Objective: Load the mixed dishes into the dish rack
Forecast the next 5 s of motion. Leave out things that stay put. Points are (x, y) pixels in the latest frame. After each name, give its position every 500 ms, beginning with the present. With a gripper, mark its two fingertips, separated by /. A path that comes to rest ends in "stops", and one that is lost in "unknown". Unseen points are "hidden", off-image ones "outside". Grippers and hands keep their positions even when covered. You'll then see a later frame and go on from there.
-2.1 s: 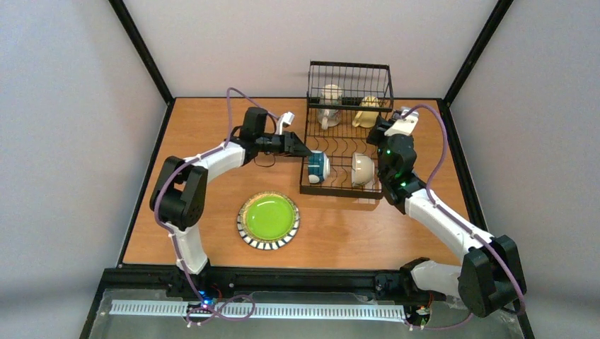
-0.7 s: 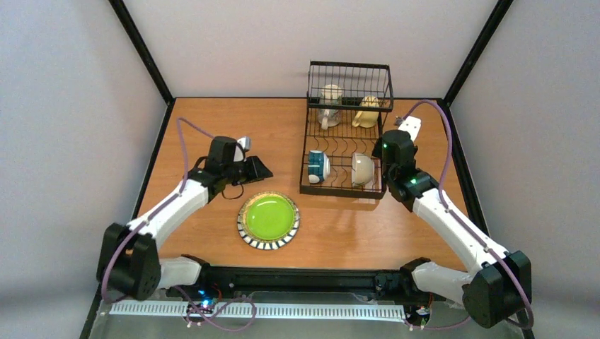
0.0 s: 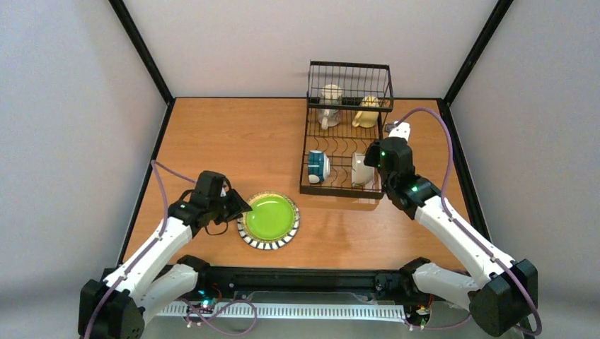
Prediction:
right gripper: (365, 161)/(368, 166) (334, 180)/(338, 189) (303, 199)/(308, 212) (294, 204)/(300, 218) (289, 206)/(297, 221) (286, 207)/(294, 223) (284, 206)/(293, 223) (283, 205)/(292, 222) (282, 205)/(292, 222) (282, 205)/(292, 222) (285, 199)/(294, 217)

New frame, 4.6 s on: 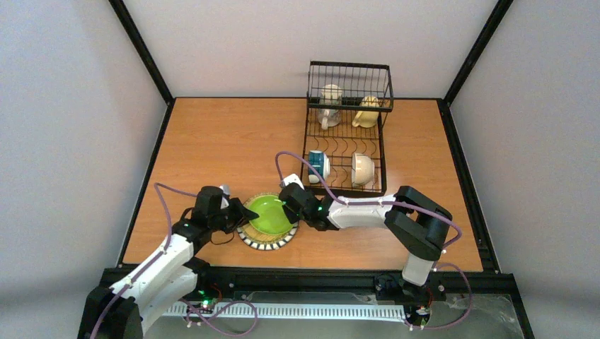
green plate: (272, 214) (270, 212) (269, 201) (271, 188) (273, 184) (274, 182) (276, 181) (276, 168) (289, 132) (326, 95) (363, 57)
left gripper: (260, 215)/(251, 220) (257, 213)/(252, 216) (256, 203)/(253, 205) (258, 192)/(255, 194) (261, 187)/(257, 190) (264, 184)/(260, 187) (265, 180)/(260, 185) (259, 169)/(250, 183) (250, 163)/(247, 171) stops
right gripper: (282, 205)/(292, 222) (286, 198)/(294, 215) (290, 190)/(301, 206) (293, 185)/(304, 196) (293, 181)/(301, 189) (292, 178)/(298, 184) (291, 175)/(295, 179) (292, 163)/(296, 167) (306, 130)/(308, 137) (331, 99)/(334, 103) (356, 67)/(360, 69)

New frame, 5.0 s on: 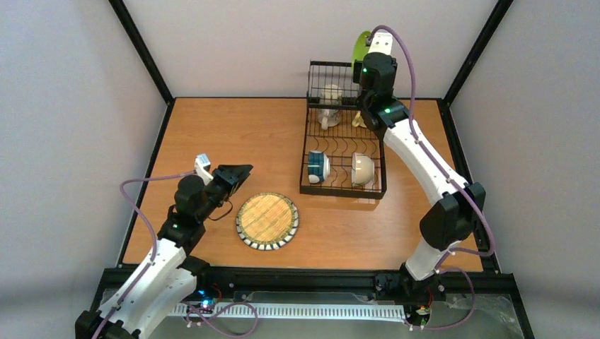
green plate: (363, 57) hidden hidden hidden hidden hidden (388, 74) (386, 78) stops
right gripper: (356, 67)/(360, 69) (370, 70)/(374, 71) (384, 72)/(388, 72) (386, 72)/(389, 72) (386, 72)/(390, 72) (386, 71)/(390, 71) (385, 73)/(389, 73) (383, 76)/(387, 76) (381, 77)/(389, 77) (377, 77)/(392, 77) (370, 73)/(388, 74)

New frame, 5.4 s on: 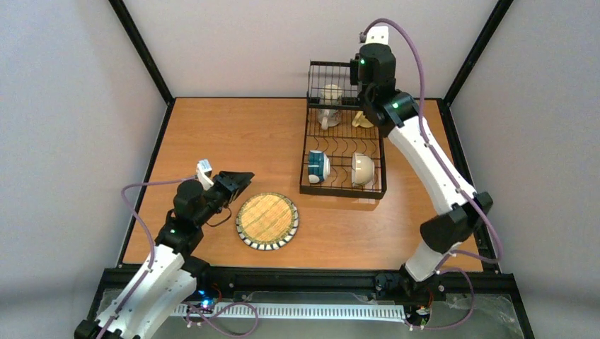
left gripper: (255, 174)/(251, 182) (256, 179)/(250, 187) (254, 190)/(247, 199) (251, 205)/(242, 213) (248, 212)/(240, 220) (247, 217)/(238, 225) (247, 219)/(238, 228) (248, 219)/(239, 228) (250, 217)/(240, 228) stops
right gripper: (352, 71)/(367, 73) (313, 121)/(318, 136) (308, 166)/(314, 179) (297, 200)/(308, 212) (292, 209)/(304, 219) (289, 214)/(300, 222) stops

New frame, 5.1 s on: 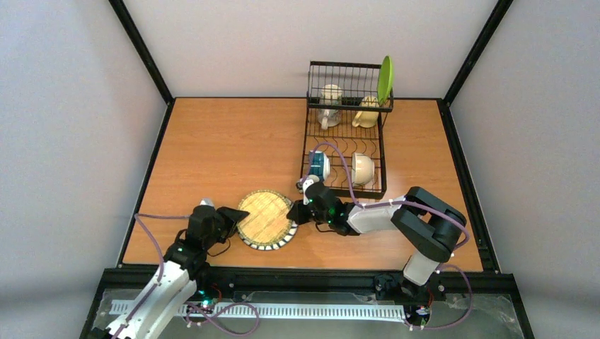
woven bamboo plate: (264, 217) (264, 217) (266, 214) (266, 211) (265, 206) (266, 200) (269, 189) (272, 178) (275, 170) (279, 162) (282, 155)
left gripper: (250, 213)/(240, 224) (249, 214)/(241, 221) (251, 212)/(244, 217) (252, 210)/(247, 215) (251, 209)/(247, 212) (252, 203)/(248, 207) (254, 192)/(251, 196) (256, 182)/(253, 186) (260, 171)/(256, 175) (264, 159)/(259, 164) (268, 148)/(262, 153)
right gripper: (286, 216)/(297, 224) (286, 214)/(297, 222) (288, 212)/(298, 219) (289, 208)/(298, 214) (287, 202)/(295, 208) (284, 196)/(292, 201) (284, 183)/(290, 188) (283, 170)/(288, 174) (285, 160)/(290, 164) (288, 151)/(293, 155) (291, 142)/(295, 146)

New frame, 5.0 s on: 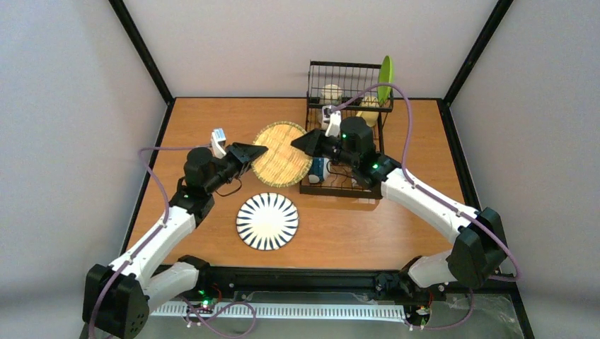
woven bamboo plate: (282, 155) (287, 147) (306, 113) (328, 93) (352, 77) (371, 64) hidden hidden hidden hidden hidden
left gripper: (268, 148)/(262, 153) (260, 137)/(255, 144) (253, 134)/(250, 140) (254, 137)/(250, 143) (257, 142)/(253, 147) (259, 145)/(255, 150) (259, 147)/(255, 152) stops
right gripper: (291, 142)/(295, 146) (295, 135)/(300, 139) (314, 102)/(318, 107) (332, 86)/(336, 90) (350, 74)/(354, 77) (365, 65)/(369, 67) (368, 67)/(371, 68) (370, 69)/(374, 70) (370, 71)/(374, 72) stops

